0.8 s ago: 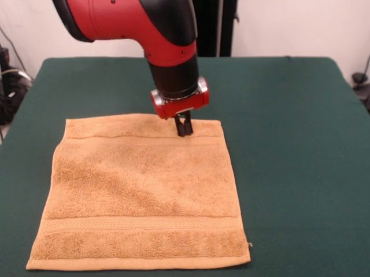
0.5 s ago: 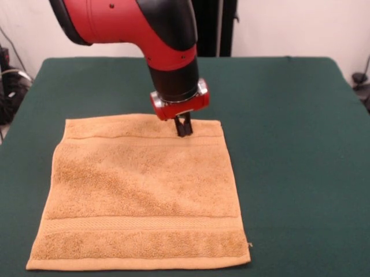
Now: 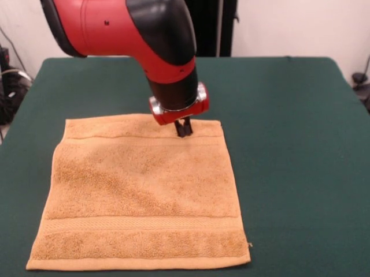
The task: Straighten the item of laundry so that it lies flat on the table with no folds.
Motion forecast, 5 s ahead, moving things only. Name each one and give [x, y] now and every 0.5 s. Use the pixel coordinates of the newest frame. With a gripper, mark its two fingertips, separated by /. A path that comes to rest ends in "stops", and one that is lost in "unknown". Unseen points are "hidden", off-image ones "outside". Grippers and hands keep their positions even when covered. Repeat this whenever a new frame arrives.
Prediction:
gripper: [188, 134]/[188, 134] [190, 135]/[190, 135] [193, 136]/[193, 136] [199, 136]/[199, 136] [205, 133]/[205, 133] [209, 118]/[209, 118] [190, 105]/[190, 105] [176, 117]/[176, 117] [176, 132]/[176, 132] [174, 138]/[174, 138] [173, 138]/[173, 138]

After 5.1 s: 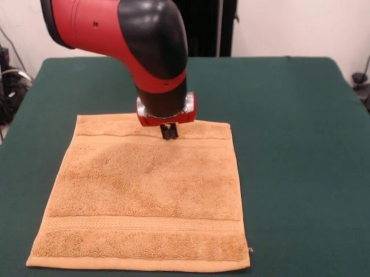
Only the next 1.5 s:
orange towel: [147, 192] [147, 192] [147, 189] [145, 181]
gripper: [172, 138]/[172, 138] [172, 137]/[172, 137] [171, 133]/[171, 133] [166, 126]/[166, 126]

